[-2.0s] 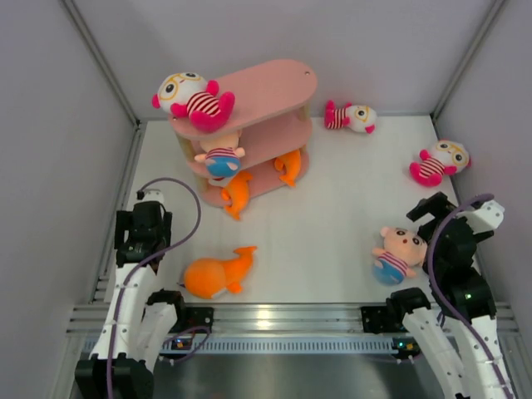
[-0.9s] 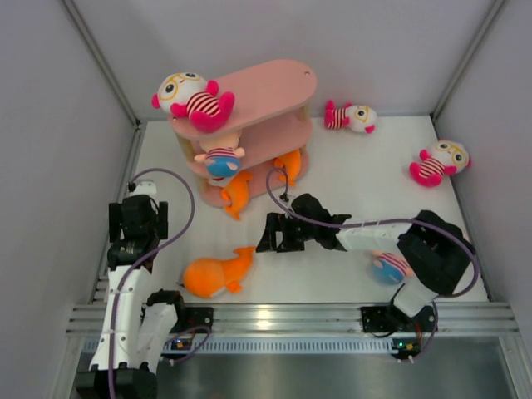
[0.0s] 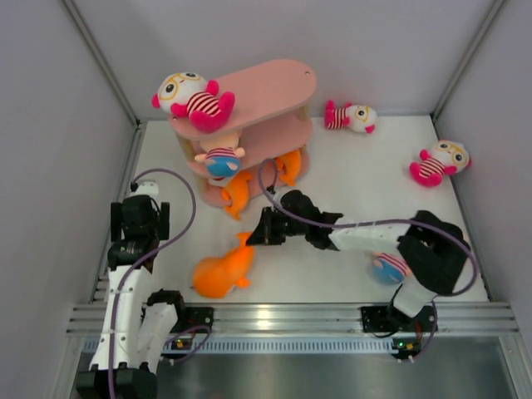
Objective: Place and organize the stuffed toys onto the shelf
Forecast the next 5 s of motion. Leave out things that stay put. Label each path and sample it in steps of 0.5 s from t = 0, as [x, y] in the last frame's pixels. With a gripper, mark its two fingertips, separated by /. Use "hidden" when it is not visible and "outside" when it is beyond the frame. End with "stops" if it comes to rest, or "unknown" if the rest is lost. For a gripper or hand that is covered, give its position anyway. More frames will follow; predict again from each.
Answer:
orange shark plush: [223, 270] [292, 193] [312, 226] [316, 233] [310, 233] [288, 214] [273, 193] [267, 186] [263, 173] stops
robot's left gripper: [121, 228]/[154, 226] [122, 227]/[155, 226] [122, 228]/[154, 226] [122, 228]/[155, 227] [124, 228]/[156, 228] [125, 228]/[157, 228] [124, 229]/[157, 228] [125, 229]/[157, 229] [125, 229]/[158, 229] [128, 228]/[160, 229] [177, 196]/[204, 208]
robot's right gripper: [247, 241]/[247, 241] [313, 175]/[314, 174] [290, 278]/[293, 262] [299, 240]/[324, 237] [299, 249]/[323, 257] [304, 242]/[305, 242] [284, 205]/[286, 204] [280, 207]/[282, 206] [276, 181]/[277, 181] [265, 184]/[287, 178] [330, 168]/[360, 170]

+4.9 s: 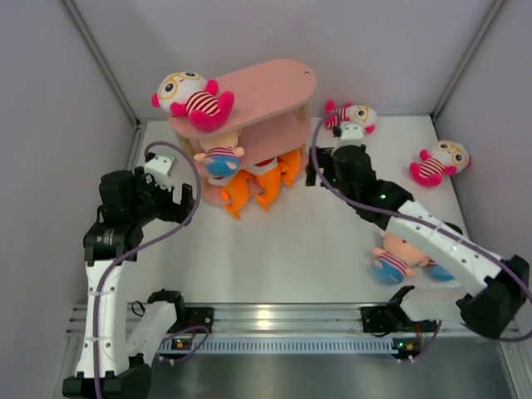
boy doll with blue shorts: [399, 254] [399, 254] [376, 229] [348, 198] [305, 173] [236, 197] [221, 207] [221, 200] [220, 200] [220, 198] [263, 191]
robot's left gripper: [168, 192]/[197, 203] [186, 207]/[211, 220] [179, 207]/[205, 219] [191, 209]/[214, 223] [189, 205]/[213, 221] [196, 197]/[216, 218] [205, 207]/[205, 207] [203, 201]/[204, 202] [205, 202]/[206, 202] [206, 201]/[206, 202] [188, 192]/[212, 207]
robot's right gripper: [309, 167]/[339, 165] [397, 222]/[421, 244] [386, 242]/[395, 249] [363, 191]/[364, 191] [307, 170]/[309, 170] [236, 196]/[238, 195] [215, 209]/[219, 206] [280, 228]/[291, 197] [255, 241]/[252, 222] [236, 225]/[235, 220] [277, 211]/[277, 210]

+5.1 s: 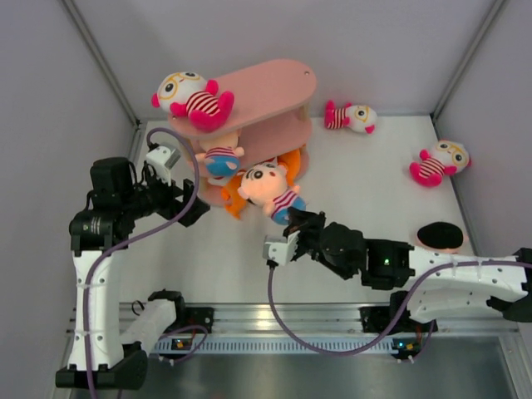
boy doll with blue shorts: [270, 190] [274, 159] [273, 135] [266, 133] [260, 132] stops
boy doll with blue shorts: [441, 250] [441, 250] [441, 250] [441, 250] [441, 250] [441, 250] [437, 249] [410, 231] [306, 200] [271, 217] [236, 233]
robot's left gripper: [184, 191]/[209, 205] [165, 196]/[195, 208] [161, 197]/[192, 209] [161, 197]/[192, 209] [161, 198]/[192, 209] [163, 198]/[193, 209] [166, 199]/[196, 212] [175, 202]/[199, 214] [195, 208]/[213, 235] [205, 222]/[214, 257] [209, 240]/[209, 240]
robot's right gripper: [289, 208]/[289, 208] [317, 162]/[317, 162] [275, 151]/[275, 151] [264, 148]/[263, 146] [281, 167]/[283, 139] [387, 171]/[422, 172] [444, 228]/[460, 257] [425, 220]/[426, 221] [292, 196]/[293, 196] [226, 224]/[227, 224] [217, 229]/[218, 228]

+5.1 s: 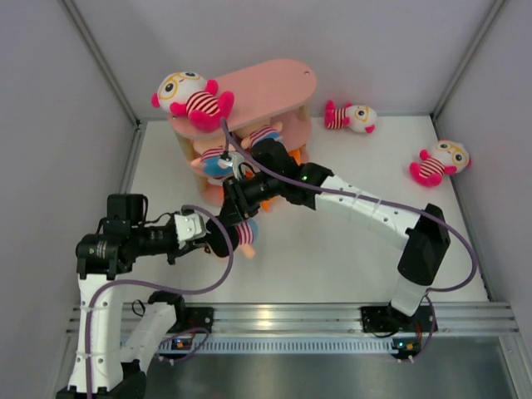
boy doll with blue shorts: [229, 237] [220, 213] [222, 197] [224, 195] [224, 194] [224, 192] [224, 191] [225, 189] [228, 188] [238, 194] [267, 200]
robot's left gripper: [209, 241]/[209, 241] [204, 215]/[204, 215] [204, 198]/[204, 198] [205, 196]/[205, 196] [205, 196]/[205, 196] [205, 194]/[205, 194] [205, 193]/[205, 193] [205, 192]/[205, 192] [205, 188]/[205, 188] [204, 186]/[208, 186] [190, 181]/[207, 185]
robot's right gripper: [216, 229]/[220, 226] [274, 212]/[289, 181] [257, 223]/[251, 215] [246, 222]/[238, 220] [246, 212]/[239, 209] [244, 211]/[237, 208] [243, 210]/[237, 207] [234, 195]/[234, 195] [243, 203]/[243, 202] [250, 215]/[250, 215] [274, 228]/[274, 227]

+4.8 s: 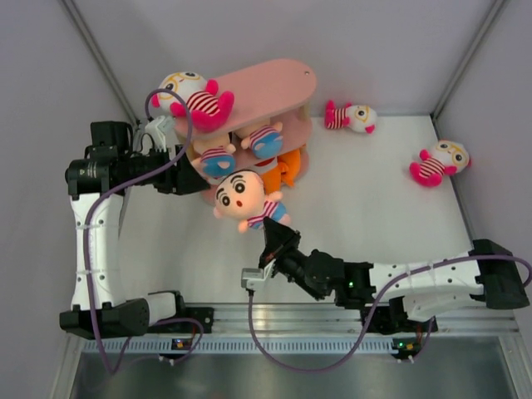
boy doll with blue shorts: [249, 200] [288, 200] [360, 142] [332, 131] [319, 129] [311, 126] [303, 123] [297, 119] [296, 119] [300, 121] [302, 121]
robot's left gripper: [195, 183]/[210, 185] [178, 189]/[199, 196] [169, 201]/[192, 208] [163, 202]/[189, 210] stops
robot's right gripper: [264, 219]/[264, 219] [294, 226]/[295, 225] [353, 166]/[354, 166] [327, 146]/[327, 145] [324, 139]/[324, 138] [317, 141]/[317, 140] [305, 138]/[305, 138] [300, 127]/[300, 127] [300, 137]/[299, 134] [304, 136]/[304, 136] [307, 137]/[307, 136]

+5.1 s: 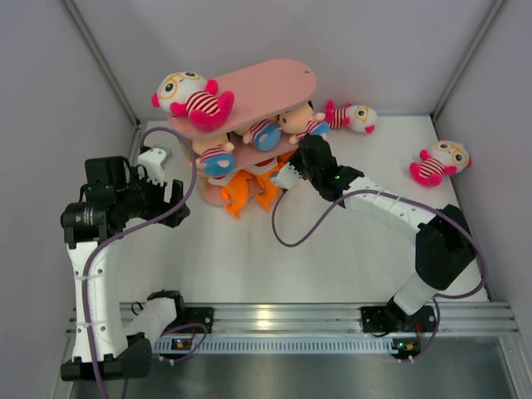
pink and white panda plush: [441, 162] [441, 162] [441, 162] [441, 162] [441, 162] [441, 162] [443, 144] [430, 100] [330, 8] [280, 39] [310, 55]
robot's left gripper: [163, 202]/[188, 211] [163, 202]/[188, 211] [161, 202]/[187, 211] [162, 204]/[188, 214] [165, 208]/[190, 217] [163, 214]/[188, 222] [160, 214]/[185, 222] [158, 219]/[184, 227] [166, 220]/[193, 231] [154, 191]/[184, 208] [169, 122]/[195, 156]
robot's right gripper: [307, 136]/[307, 135] [304, 128]/[302, 126] [312, 134]/[300, 121] [326, 149]/[331, 121] [414, 146]/[443, 152] [436, 158]/[454, 177] [429, 173]/[433, 178] [437, 108]/[438, 109] [322, 20]/[324, 20] [285, 61]/[287, 61] [316, 80]/[317, 80]

